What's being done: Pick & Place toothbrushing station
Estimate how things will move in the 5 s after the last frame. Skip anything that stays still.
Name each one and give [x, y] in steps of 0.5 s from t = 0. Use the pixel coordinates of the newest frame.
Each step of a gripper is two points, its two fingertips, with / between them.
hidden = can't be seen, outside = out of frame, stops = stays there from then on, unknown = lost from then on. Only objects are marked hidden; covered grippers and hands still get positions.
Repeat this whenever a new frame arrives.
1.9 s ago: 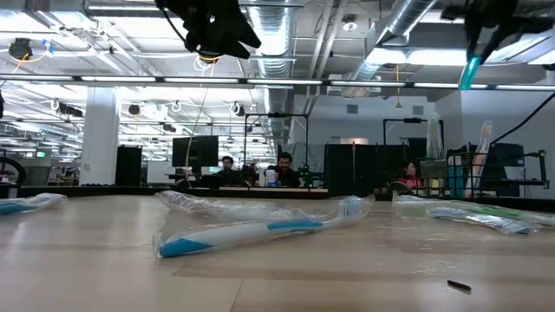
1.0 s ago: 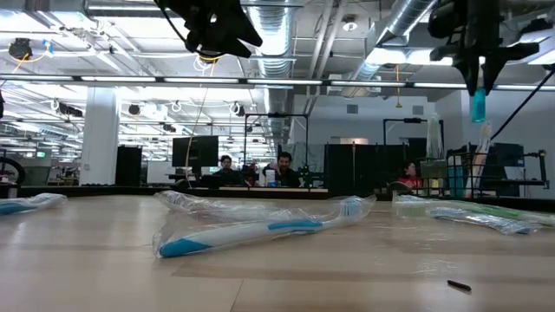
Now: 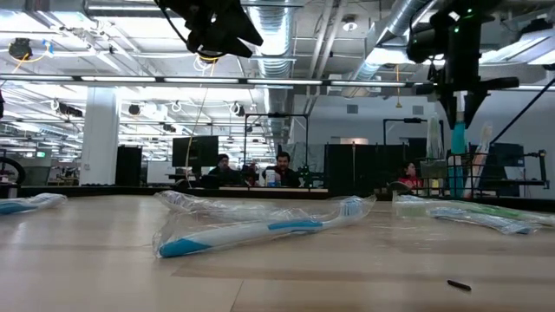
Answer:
teal and white toothpaste tube: [460, 124] [467, 141] [466, 149] [464, 153] [462, 153] [459, 153] [459, 161] [460, 169] stops
robot's right gripper: [454, 129]/[463, 129] [463, 144]/[473, 143] [461, 152]/[471, 151] [459, 159]/[469, 158] [457, 155]/[467, 155] [452, 154]/[461, 154] [455, 165]/[464, 164] [453, 174]/[464, 174] [451, 172]/[463, 172] [446, 172]/[467, 171] [442, 167]/[463, 167]

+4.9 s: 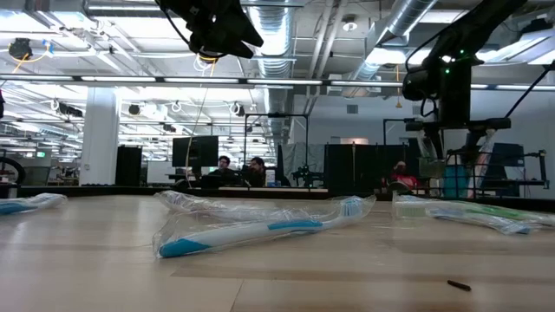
robot's right gripper: [442, 167]/[463, 167] [441, 166]/[462, 167] [440, 163]/[460, 164] [439, 157]/[458, 157] [441, 157]/[461, 157] [435, 146]/[453, 146] [435, 144]/[453, 144] [427, 131]/[444, 131] [421, 123]/[438, 124] [394, 90]/[409, 93] [364, 41]/[374, 50]

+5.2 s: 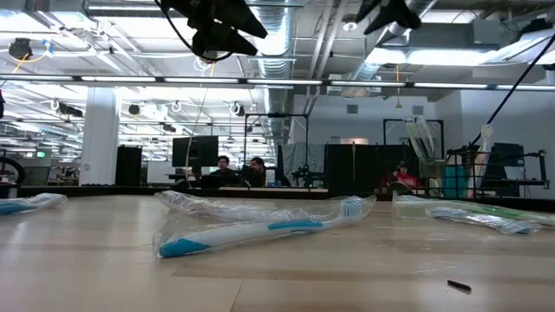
wrapped blue and white toothbrush: [21, 205] [21, 205] [21, 205] [21, 205] [21, 205] [21, 205] [21, 205] [21, 205] [21, 205] [21, 205] [40, 193]
robot's left gripper: [258, 53]/[266, 38] [259, 51]/[268, 27] [230, 70]/[246, 43] [165, 94]/[192, 72] [33, 107]/[75, 102] [11, 129]/[55, 130] outside/[31, 162] outside outside outside outside
robot's right gripper: [357, 25]/[364, 35] outside/[356, 2] outside outside outside outside outside outside outside stops

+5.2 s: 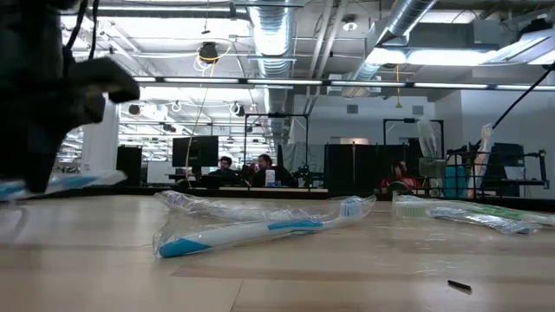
wrapped blue and white toothbrush: [52, 185] [135, 114] [206, 49] [231, 7] hidden hidden hidden hidden hidden hidden [254, 6]
robot's left gripper: [21, 196]/[24, 195] [130, 123]/[132, 122] [210, 54]/[211, 53] [233, 6]/[233, 5] outside outside outside outside outside outside outside

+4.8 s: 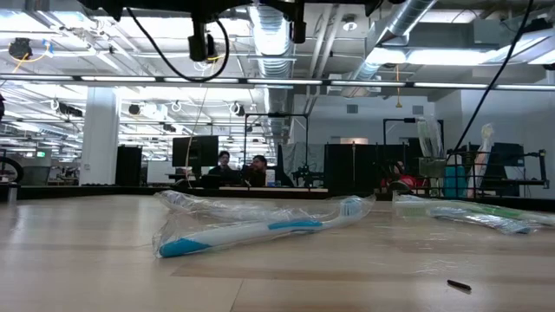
wrapped blue and white toothbrush: [254, 7] [254, 4] hidden hidden hidden hidden [434, 54] [458, 61] [475, 79] [475, 94] [473, 102]
robot's left gripper: outside outside outside outside outside [251, 11]/outside [252, 9]/outside [252, 14]/outside [262, 42]/[269, 11] stops
robot's right gripper: outside outside outside outside outside outside [414, 36]/[414, 36] [450, 42]/[450, 42] [472, 72]/[473, 72] [469, 76]/[470, 76] [469, 86]/[470, 86]

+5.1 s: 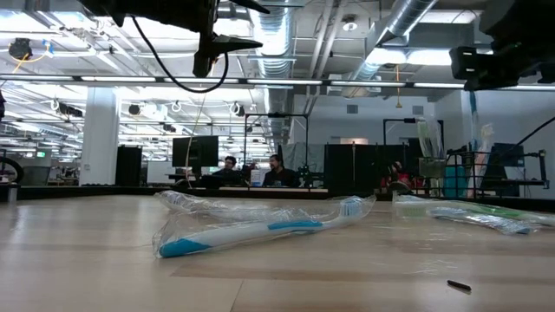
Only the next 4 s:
wrapped blue and white toothbrush: [473, 104] [471, 117] [472, 129] [470, 143] [469, 153] [470, 159] stops
robot's left gripper: [264, 45]/[270, 15] [264, 45]/[270, 16] [264, 45]/[270, 16] [260, 54]/[267, 25] stops
robot's right gripper: [467, 87]/[468, 87] [465, 98]/[466, 98] [466, 116]/[467, 116] [467, 122]/[468, 122] [460, 130]/[461, 130] [460, 137]/[462, 137] [455, 142]/[469, 142] [445, 133]/[468, 134] [454, 133]/[478, 133]

